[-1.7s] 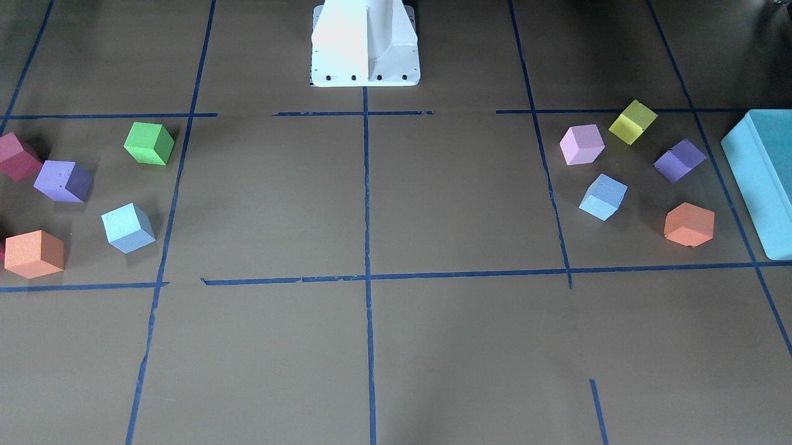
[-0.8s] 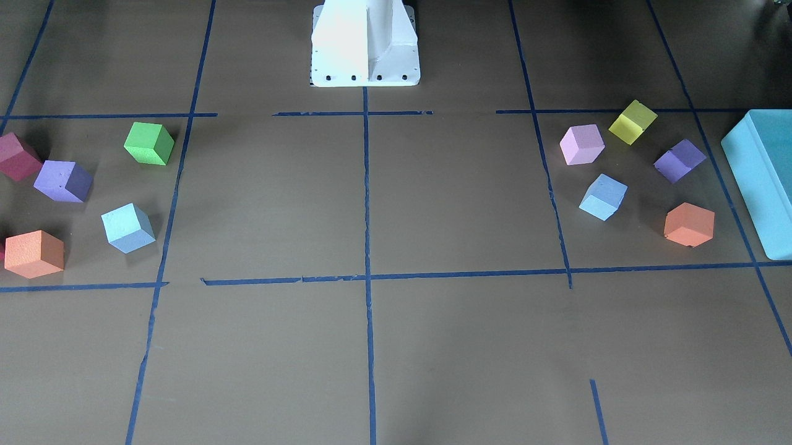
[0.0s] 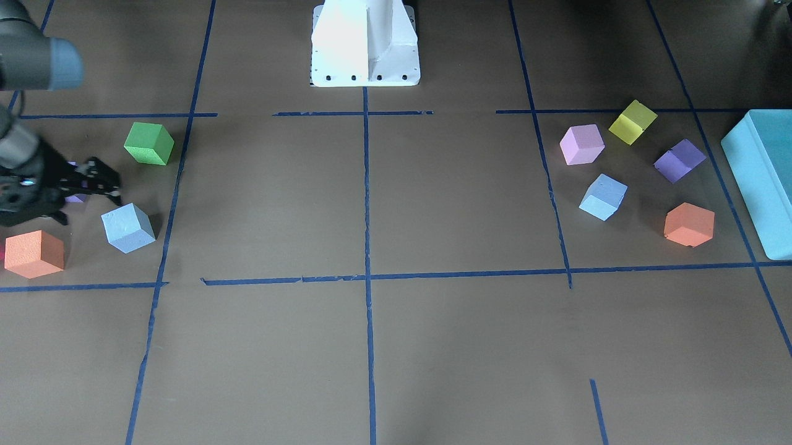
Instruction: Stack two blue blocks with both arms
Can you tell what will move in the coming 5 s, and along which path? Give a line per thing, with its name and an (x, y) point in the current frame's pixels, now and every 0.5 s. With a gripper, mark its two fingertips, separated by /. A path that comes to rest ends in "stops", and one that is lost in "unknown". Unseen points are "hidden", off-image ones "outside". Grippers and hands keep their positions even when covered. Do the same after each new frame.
light blue block: (127, 227) (127, 227) (132, 228) (147, 231) (170, 233) (277, 227) (370, 222) stops
robot's right gripper: (121, 204)/(71, 222) (153, 211)/(106, 225) (151, 214)/(104, 229) (151, 225)/(108, 238) (184, 233)/(156, 240) (310, 235)/(282, 236) (387, 226)/(360, 223) (391, 226)/(365, 223) (385, 228)/(357, 227) (388, 218)/(339, 216) (299, 215)/(243, 217)

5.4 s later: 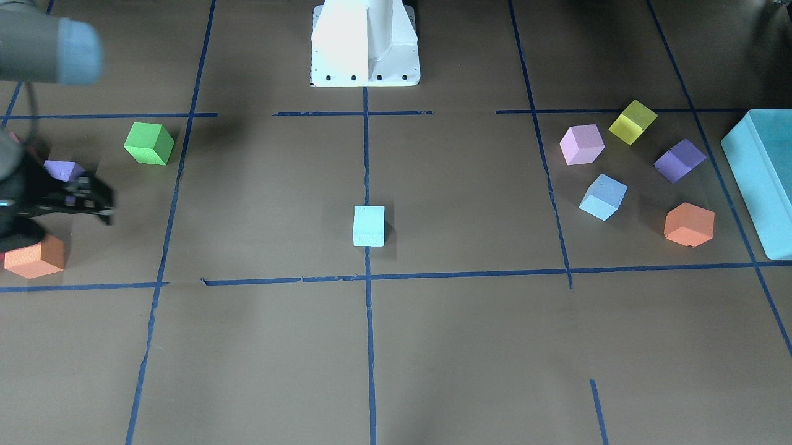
light blue block: (603, 197) (603, 197) (603, 197) (603, 197) (603, 197) (596, 197) (588, 198) (542, 197) (475, 199) (416, 207) (370, 213)
robot's left gripper: outside outside/(775, 171) (722, 208)/(678, 181) (655, 208)/(617, 182) (627, 203)/(590, 182) (622, 203)/(587, 184) (605, 202)/(584, 189) (568, 199)/(546, 187) (463, 196)/(437, 189) (395, 203)/(369, 198) (386, 212)/(356, 206)
robot's right gripper: (105, 220)/(40, 236) outside outside stops

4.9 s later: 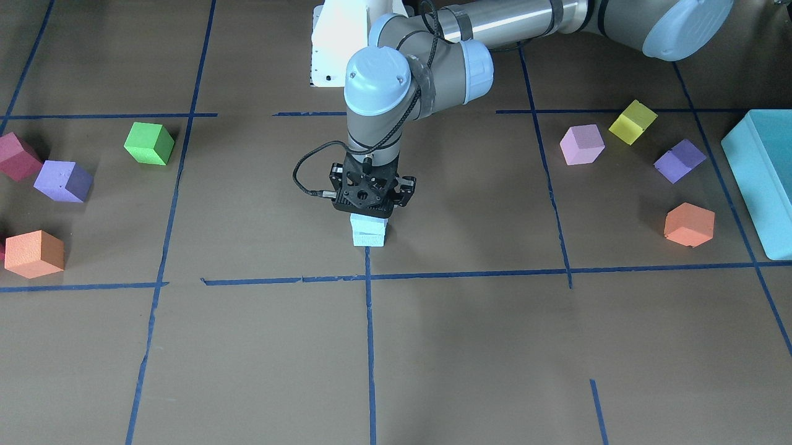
robot's left gripper: (386, 211)/(358, 205) (389, 210)/(349, 201) (398, 205)/(351, 195) (508, 194)/(458, 178) (717, 179)/(667, 159) outside/(776, 146) outside outside outside stops

